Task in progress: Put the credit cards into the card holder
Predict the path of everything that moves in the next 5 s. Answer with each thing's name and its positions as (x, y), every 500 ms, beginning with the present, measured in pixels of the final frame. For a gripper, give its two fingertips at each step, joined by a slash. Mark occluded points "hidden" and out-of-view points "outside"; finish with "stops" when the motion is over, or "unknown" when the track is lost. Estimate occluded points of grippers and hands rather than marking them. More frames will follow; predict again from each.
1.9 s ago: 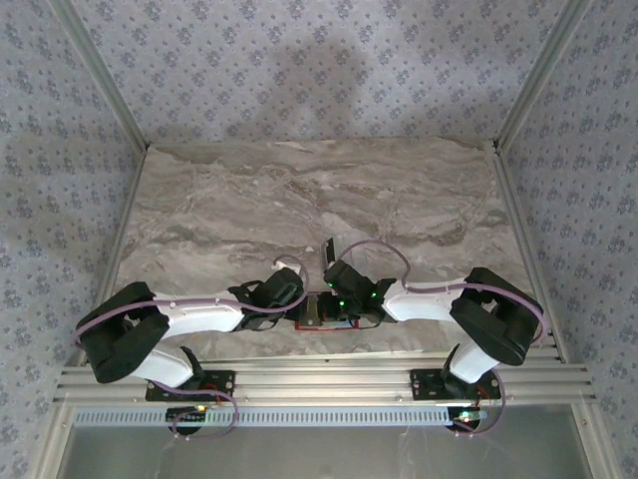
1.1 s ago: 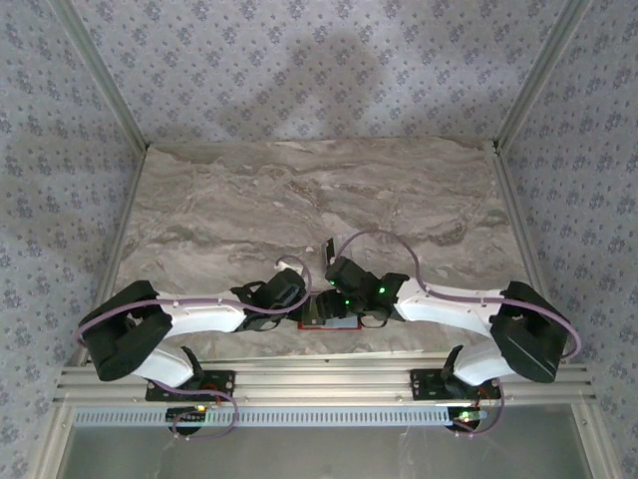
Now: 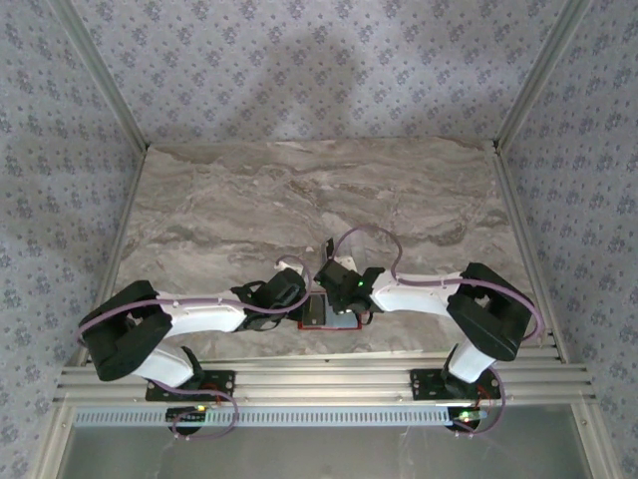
robot's left gripper: (299, 302)/(306, 303) (302, 301)/(307, 302) (302, 301)/(308, 301) (297, 303)/(307, 303) (298, 303)/(307, 302) (298, 303)/(307, 302) (298, 302)/(307, 302) (298, 302)/(307, 302) (299, 302)/(307, 302) (299, 302)/(307, 301) (279, 304)/(292, 301)
robot's right gripper: (340, 298)/(348, 296) (335, 292)/(336, 292) (313, 293)/(324, 292) (308, 296)/(322, 296) (315, 291)/(331, 288) (342, 300)/(358, 298) (342, 306)/(357, 303) (339, 307)/(353, 305) (327, 305)/(339, 304) (309, 303)/(321, 302) (301, 307)/(316, 306)

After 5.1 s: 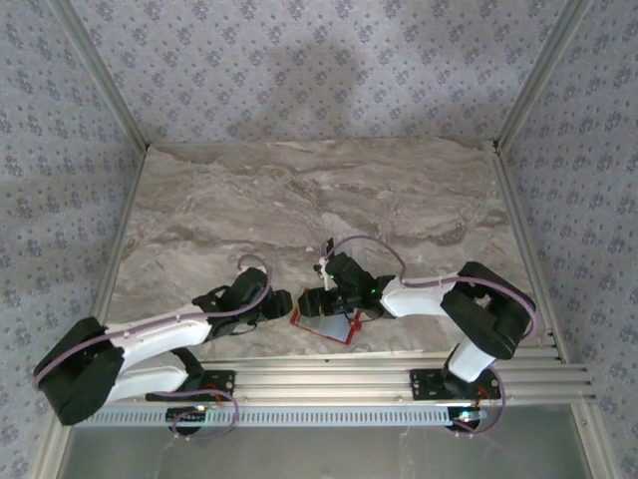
red card holder: (325, 316) (319, 309) (320, 309) (324, 307) (333, 305) stops
black credit card: (331, 252) (331, 252) (331, 252) (331, 252) (331, 252) (330, 253) (328, 253) (323, 254) stops
black credit card: (330, 253) (330, 253) (330, 253) (330, 253) (330, 253) (330, 253) hidden hidden hidden (317, 255) (317, 255)
clear plastic card stand: (344, 253) (344, 253) (344, 253) (344, 253) (344, 253) (343, 253) (341, 253) (336, 254) (332, 255) stops
robot's left gripper: (276, 304)/(289, 301) (269, 307)/(285, 304) (279, 301)/(296, 298) (289, 301)/(304, 301) (291, 301)/(304, 301) (299, 302)/(313, 303) stops
robot's right gripper: (300, 307)/(315, 305) (295, 306)/(310, 300) (312, 315)/(326, 308) (328, 322)/(340, 318) (332, 297)/(349, 293) (331, 260)/(347, 258) (325, 254)/(341, 253) (319, 256)/(332, 255) (316, 255)/(327, 255) stops

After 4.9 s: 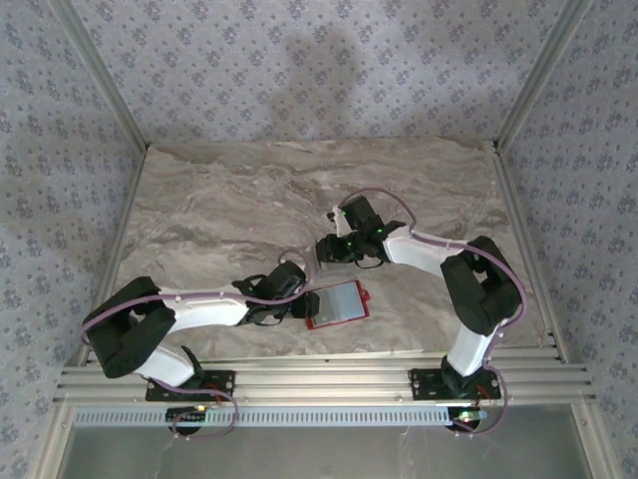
black credit card: (319, 252) (321, 252) (323, 250) (329, 251) (343, 263) (343, 302) (339, 309) (337, 310) (335, 307) (332, 303) (329, 301)
robot's left gripper: (303, 305)/(316, 305) (303, 305)/(316, 305) (303, 305)/(316, 305) (302, 304)/(315, 304) (297, 298)/(309, 298) stops
robot's right gripper: (317, 255)/(324, 255) (319, 254)/(324, 254) (323, 252)/(325, 252) (335, 244)/(336, 244) (348, 263)/(349, 263) (349, 300)/(350, 300) (346, 305)/(346, 305) (344, 307)/(344, 307) (342, 307)/(343, 307) (341, 301)/(341, 301) (338, 298)/(338, 298)

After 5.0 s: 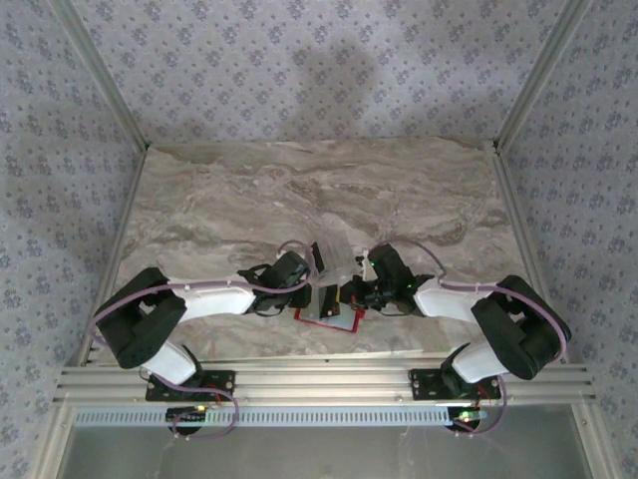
black credit card: (329, 301) (322, 303) (316, 306) (315, 309) (315, 312) stops
robot's left gripper: (301, 294)/(307, 295) (302, 296)/(308, 296) (296, 297)/(304, 297) (295, 301)/(305, 302) (295, 306)/(300, 307) (296, 308)/(300, 308) (296, 308)/(300, 308) (295, 307)/(299, 307) (289, 307)/(295, 307) stops
robot's right gripper: (338, 298)/(338, 298) (330, 300)/(331, 300) (322, 305)/(325, 305) (319, 305)/(328, 304) (317, 310)/(329, 309) (318, 316)/(331, 314) (317, 320)/(329, 317) (311, 321)/(323, 319) (310, 313)/(325, 309) stops

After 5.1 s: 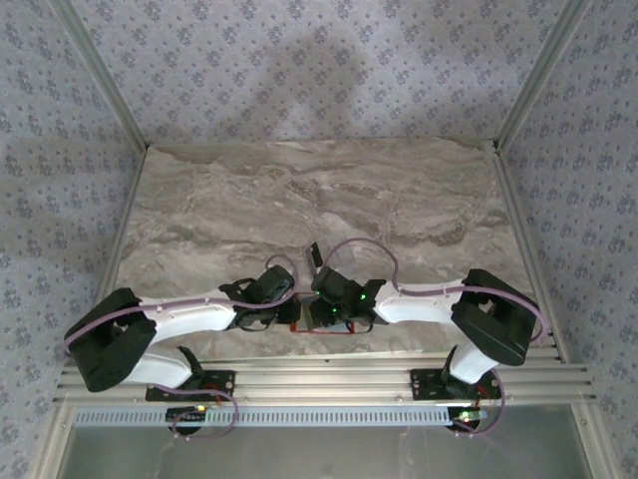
robot's right gripper: (316, 314)/(326, 311) (319, 312)/(324, 311) (316, 314)/(328, 311) (314, 326)/(332, 319) (313, 326)/(330, 318) (314, 321)/(334, 313) (323, 322)/(340, 315) (329, 317)/(340, 314) (329, 311)/(339, 309) (325, 312)/(336, 310) (325, 309)/(330, 309)

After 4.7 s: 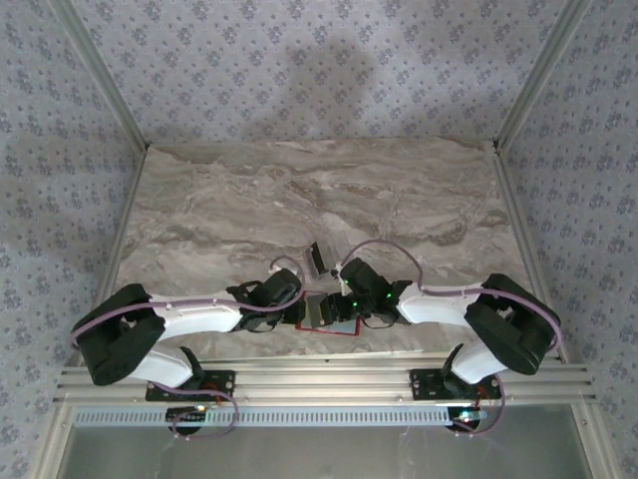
robot's right gripper: (322, 311)/(332, 309) (327, 308)/(329, 308) (331, 307)/(331, 307) (334, 307)/(335, 307) (331, 306)/(332, 306) (322, 305)/(327, 306) (337, 302)/(351, 301) (340, 299)/(354, 296) (342, 298)/(343, 298) (323, 296)/(328, 295) (339, 293)/(351, 291)

